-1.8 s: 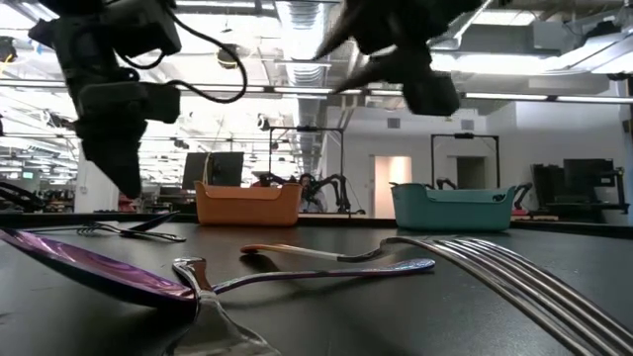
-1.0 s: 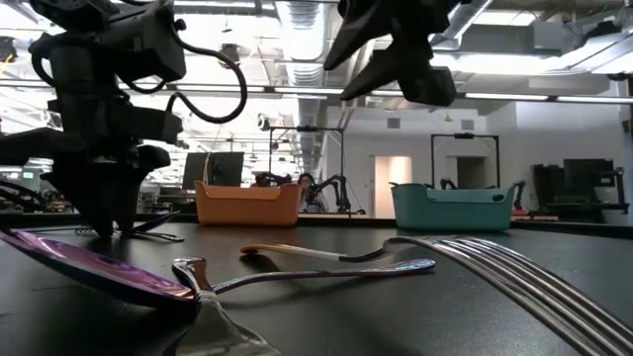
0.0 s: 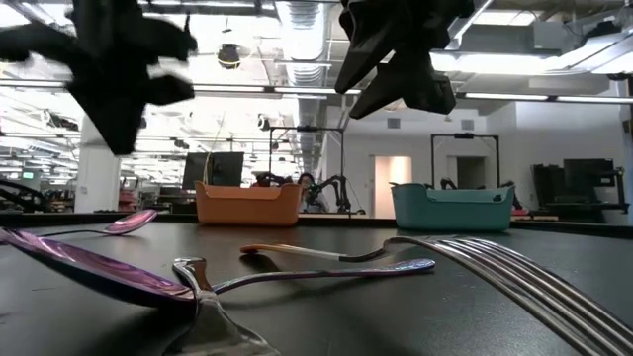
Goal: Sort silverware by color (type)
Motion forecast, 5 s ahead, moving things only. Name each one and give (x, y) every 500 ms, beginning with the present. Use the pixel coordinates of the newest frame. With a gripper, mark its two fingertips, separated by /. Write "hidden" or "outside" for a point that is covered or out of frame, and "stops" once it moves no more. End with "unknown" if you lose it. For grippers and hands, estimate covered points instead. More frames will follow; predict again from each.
silver fork: (123, 150) (49, 94) (20, 58) hidden hidden hidden hidden hidden hidden hidden hidden
iridescent purple spoon: (103, 227) (103, 227) (103, 227) (103, 227) (103, 227) (103, 227) (103, 227) (104, 228) (107, 228) (110, 229) (189, 142)
robot's left gripper: (123, 157)/(123, 157) outside outside outside outside outside (132, 103)/(134, 86) (93, 204)/(103, 193) (76, 243)/(84, 240) (91, 241)/(92, 241) (210, 130)/(210, 130)
robot's right gripper: (337, 92)/(353, 117) (329, 94)/(346, 117) (305, 93)/(321, 114) (301, 87)/(317, 109) (302, 83)/(317, 107) (305, 74)/(320, 96) (361, 49)/(373, 67) (370, 71)/(383, 85) (368, 84)/(381, 96) (366, 86)/(379, 98) (332, 82)/(345, 100)

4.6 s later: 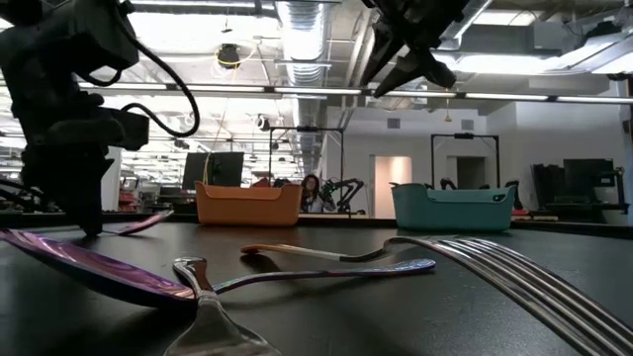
iridescent purple spoon: (111, 229) (209, 120) (243, 99) (286, 112) (377, 118) (445, 134) (475, 159) (453, 164) hidden hidden hidden
robot's left gripper: (99, 236)/(100, 235) (220, 120)/(221, 120) (253, 98)/(253, 98) (257, 92)/(257, 92) (245, 96)/(249, 93) (230, 110)/(236, 107) (235, 111)/(242, 107) (233, 113)/(241, 109) (236, 115)/(242, 110) (232, 107)/(235, 97) (217, 63)/(214, 46)
robot's right gripper: (361, 83)/(374, 96) (317, 74)/(331, 96) (279, 60)/(293, 89) (290, 83)/(291, 84) (386, 101)/(387, 102) (491, 105)/(492, 105) (485, 133)/(486, 132) (453, 139)/(467, 131) (441, 106)/(463, 113) (424, 97)/(453, 115) (371, 106)/(416, 154)

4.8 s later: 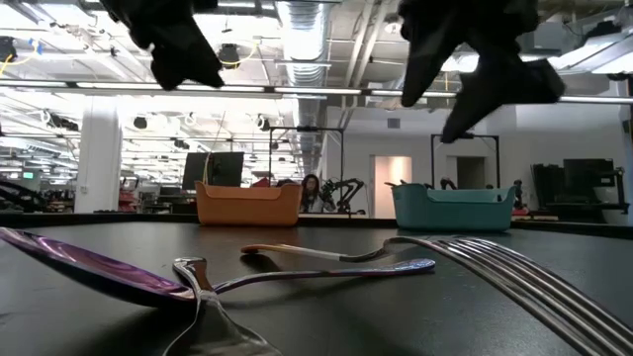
fork with orange and white handle: (475, 269) (480, 269) (485, 268) (486, 270) (478, 274) (471, 279) (476, 281) (426, 219) (365, 151) (309, 132) (285, 137)
robot's left gripper: (222, 86)/(221, 73) (201, 55)/(197, 35) (195, 60)/(193, 41) (196, 63)/(195, 44) (205, 67)/(205, 51) (199, 73)/(198, 58) (205, 88)/(207, 77) (215, 91)/(218, 79) (226, 92)/(230, 82) (218, 93)/(226, 86) (218, 94)/(228, 86)
robot's right gripper: (406, 108)/(445, 142) (350, 106)/(410, 185) (400, 184)/(453, 237) (389, 239)/(416, 266) (405, 260)/(410, 265) (370, 189)/(416, 229) (328, 261)/(381, 294) (405, 244)/(406, 245) (344, 162)/(345, 162) (294, 128)/(295, 128) (274, 144)/(274, 144)

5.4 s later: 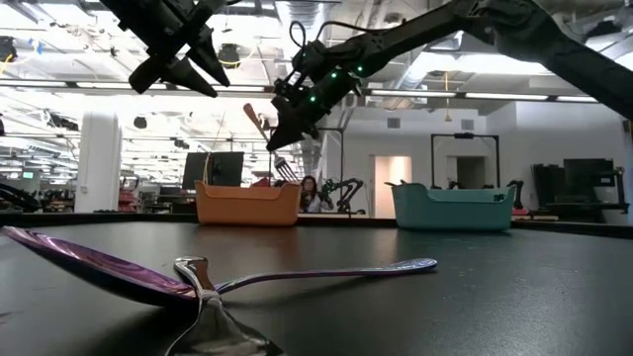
silver fork: hidden hidden hidden hidden hidden hidden hidden hidden hidden (509, 93) (341, 42)
robot's left gripper: (217, 95)/(227, 87) (216, 97)/(226, 88) (214, 97)/(223, 88) (213, 102)/(219, 93) (208, 111)/(211, 101) (228, 90)/(231, 78) (240, 86)/(244, 76) (245, 97)/(248, 87) (244, 96)/(248, 85) (250, 90)/(255, 77) (279, 43)/(284, 14)
robot's right gripper: (268, 148)/(269, 148) (280, 156)/(289, 160) (317, 102)/(329, 112) (332, 57)/(348, 71) (416, 85)/(439, 96) outside outside outside outside (493, 105)/(494, 105) (320, 18)/(320, 18)

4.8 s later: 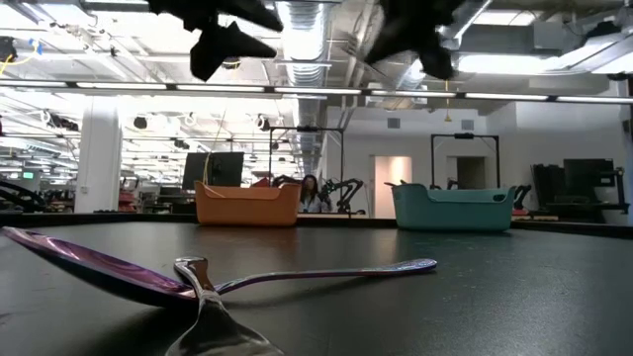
silver fork: (364, 58) (306, 18) (288, 18) (270, 22) (177, 30) (40, 12) hidden hidden hidden hidden hidden
robot's left gripper: (275, 55)/(281, 34) (283, 41)/(289, 14) (289, 43)/(296, 21) (293, 30)/(293, 30) (157, 40)/(157, 40) outside outside outside outside (95, 50)/(89, 16) (187, 75)/(179, 43)
robot's right gripper: (365, 65)/(365, 66) (306, 8)/(306, 8) (290, 12)/(290, 13) (287, 7)/(287, 9) (297, 7)/(298, 19) (303, 35)/(306, 46) (304, 36)/(306, 47) (302, 37)/(304, 48) (304, 51)/(306, 62) (388, 115)/(394, 127) outside

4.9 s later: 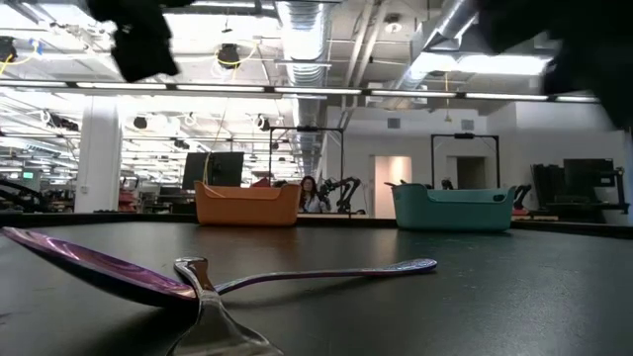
robot's left gripper: (173, 73)/(166, 42) (236, 79)/(231, 47) (250, 86)/(251, 61) (251, 87)/(252, 63) (250, 87)/(252, 63) (248, 90)/(249, 66) (245, 92)/(248, 68) (247, 91)/(251, 65) (245, 58)/(250, 30) (221, 62)/(228, 40) (217, 62)/(223, 41)
robot's right gripper: (624, 119)/(614, 131) outside outside outside outside outside outside (513, 152)/(513, 152) (475, 126)/(477, 130) (594, 208)/(592, 212) (623, 273)/(616, 271)

